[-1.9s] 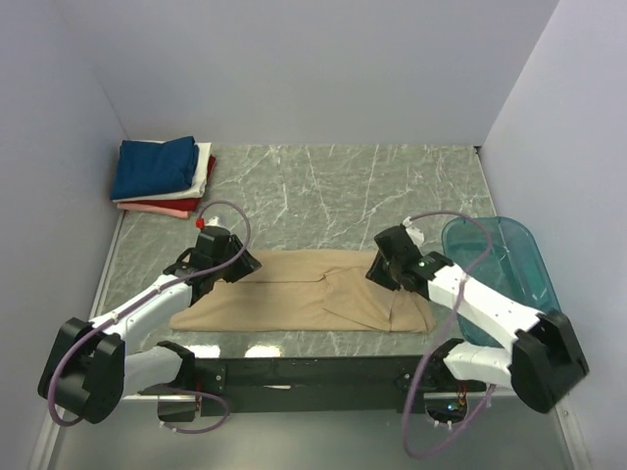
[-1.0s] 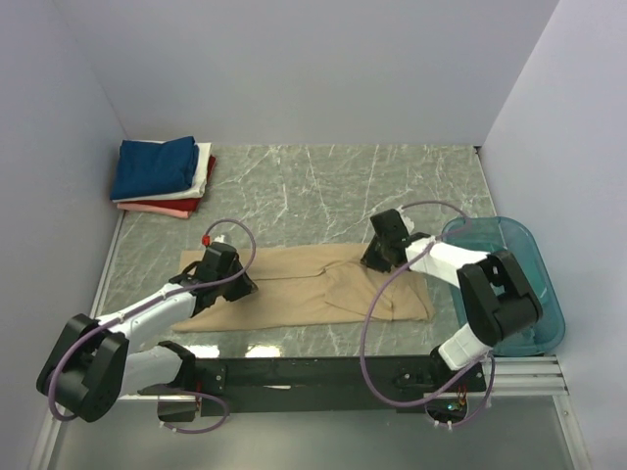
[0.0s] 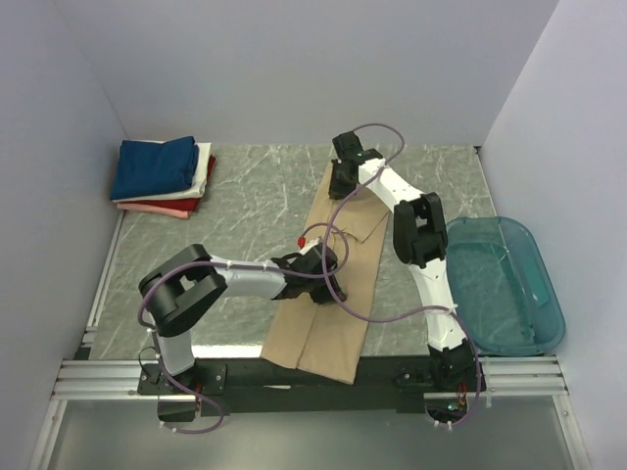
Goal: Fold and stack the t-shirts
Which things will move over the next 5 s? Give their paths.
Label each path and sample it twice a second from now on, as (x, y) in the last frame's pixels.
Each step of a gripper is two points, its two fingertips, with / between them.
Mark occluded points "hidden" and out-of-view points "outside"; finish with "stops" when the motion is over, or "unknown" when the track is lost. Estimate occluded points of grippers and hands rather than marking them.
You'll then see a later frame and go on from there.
tan t-shirt: (335, 273) (335, 273) (335, 273) (338, 259) (340, 245) stops
robot's left gripper: (343, 297)/(344, 297) (327, 290)/(331, 289) (285, 318)/(289, 317) (296, 313)/(300, 312) (304, 301)/(312, 299) (294, 302)/(306, 299) (286, 312)/(298, 310) (296, 310)/(305, 308) (295, 312)/(307, 310) (288, 318)/(302, 317) (282, 326)/(295, 324)
robot's right gripper: (332, 197)/(336, 197) (351, 186)/(356, 187) (359, 220)/(364, 221) (351, 199)/(355, 200) (351, 190)/(356, 191) (378, 221)/(383, 223) (395, 287)/(397, 288) (375, 302)/(375, 303) (372, 322)/(373, 322) (376, 327)/(377, 327) (374, 340)/(375, 340)

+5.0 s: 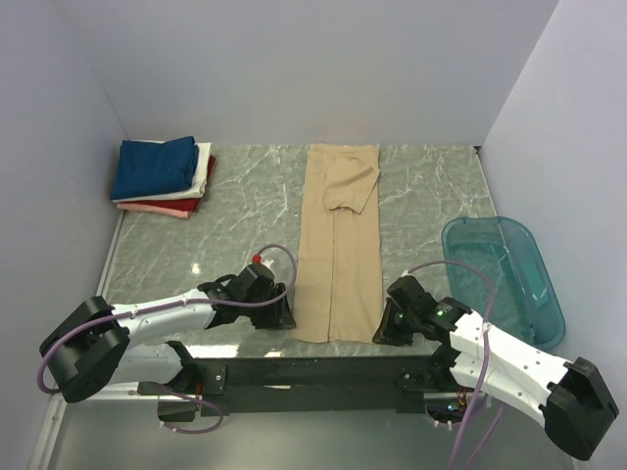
tan t-shirt: (340, 245) (340, 245) (340, 245) (339, 247) (337, 248) (338, 237) (338, 222) (338, 218) (339, 214) stops
robot's left gripper: (282, 326)/(295, 324) (285, 329)/(295, 328) (291, 333)/(300, 332) (295, 335)/(295, 335) (291, 346)/(291, 346) (299, 292)/(299, 292) (306, 239)/(306, 239) (304, 220)/(304, 220) (301, 215)/(305, 214) (293, 209)/(301, 206) (315, 240)/(315, 240)
robot's right gripper: (374, 340)/(375, 340) (379, 333)/(384, 335) (380, 337)/(388, 341) (378, 337)/(378, 337) (374, 347)/(374, 347) (371, 294)/(371, 294) (372, 243)/(372, 243) (375, 225)/(375, 225) (376, 215)/(376, 216) (377, 209)/(384, 213) (361, 232)/(371, 236)

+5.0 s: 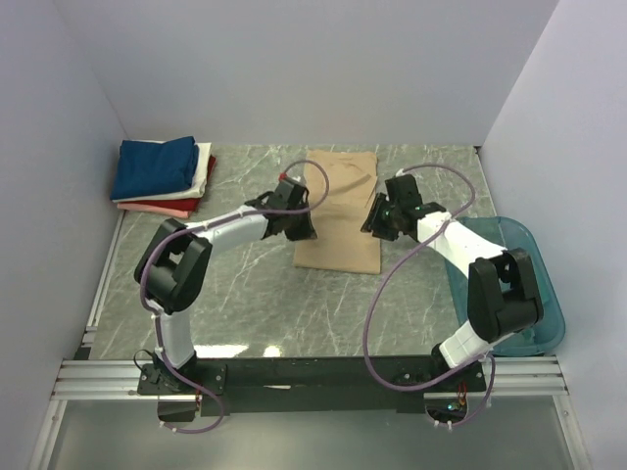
tan t-shirt: (339, 212) (339, 212) (335, 222) (332, 239) stops
robot's left gripper: (315, 236)/(315, 236) (306, 261)/(306, 261) (304, 271)/(304, 271) (295, 303)/(295, 303) (293, 280)/(293, 280) (309, 232)/(309, 232) (297, 238)/(297, 238) (296, 239)/(296, 239) (294, 238)/(294, 238) (288, 220)/(292, 219) (275, 280)/(284, 277)
robot's right gripper: (362, 230)/(372, 234) (361, 267)/(367, 269) (360, 275)/(365, 277) (358, 305)/(363, 306) (361, 292)/(366, 293) (337, 240)/(339, 241) (336, 243)/(336, 243) (353, 238)/(354, 238) (367, 241)/(367, 241) (371, 229)/(373, 230) (376, 285)/(382, 287)

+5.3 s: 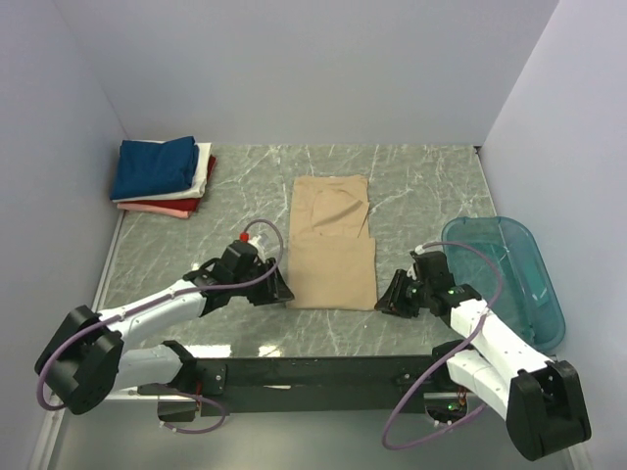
tan t-shirt: (331, 244) (331, 244) (331, 244) (331, 244) (330, 245) (325, 254) (321, 259) (323, 248) (323, 235) (323, 230) (322, 225)
robot's left gripper: (282, 299)/(293, 296) (281, 306)/(295, 302) (282, 306)/(294, 303) (286, 305)/(293, 303) (289, 306)/(289, 306) (277, 316)/(277, 316) (274, 322)/(274, 322) (276, 285)/(276, 285) (282, 231)/(282, 231) (283, 206)/(283, 206) (282, 187)/(282, 187)
robot's right gripper: (375, 306)/(381, 309) (371, 309)/(377, 312) (372, 307)/(378, 310) (368, 306)/(375, 310) (371, 307)/(371, 307) (366, 318)/(366, 318) (369, 317)/(369, 317) (366, 279)/(366, 279) (371, 236)/(371, 236) (364, 208)/(364, 208) (360, 194)/(360, 194)

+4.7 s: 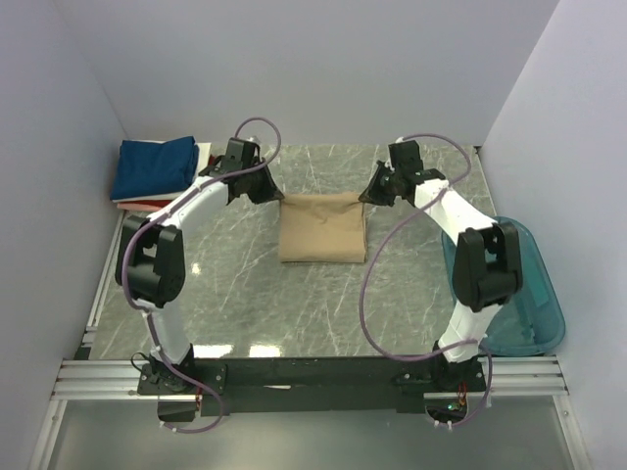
tan t-shirt: (322, 228) (321, 223) (321, 223) (321, 223) (321, 223) (321, 223) (321, 223) (321, 223) (305, 216) (245, 193) (215, 173)
robot's left gripper: (282, 196)/(282, 196) (280, 190)/(283, 188) (270, 190)/(278, 184) (297, 237)/(303, 234) (294, 250)/(300, 246) (271, 221)/(288, 212) (275, 229)/(292, 221) (290, 225)/(300, 221) (276, 213)/(276, 213) (215, 181)/(215, 181) (193, 154)/(193, 154)
robot's right gripper: (361, 199)/(361, 199) (361, 191)/(362, 192) (368, 196)/(375, 200) (338, 225)/(345, 228) (340, 230)/(346, 232) (340, 227)/(346, 230) (342, 222)/(349, 224) (345, 225)/(352, 228) (349, 224)/(356, 226) (352, 229)/(359, 231) (355, 232)/(362, 234)

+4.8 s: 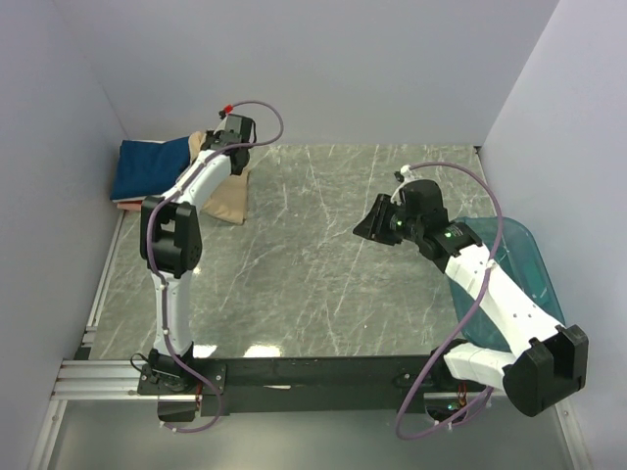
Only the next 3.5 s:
tan t-shirt: (221, 180) (201, 157) (183, 138) (171, 135) (156, 153) (150, 164) stops
robot's left gripper: (196, 165)/(196, 165) (187, 135)/(187, 135) (176, 111)/(176, 111) (157, 112)/(157, 112) (125, 135)/(129, 135) (124, 139)/(157, 130) (178, 166)/(210, 153) (260, 232)/(293, 231)
robot's right gripper: (354, 230)/(361, 232) (354, 233)/(362, 235) (353, 232)/(361, 234) (350, 232)/(357, 233) (348, 237)/(356, 239) (350, 235)/(359, 236) (360, 232)/(369, 234) (377, 232)/(386, 234)

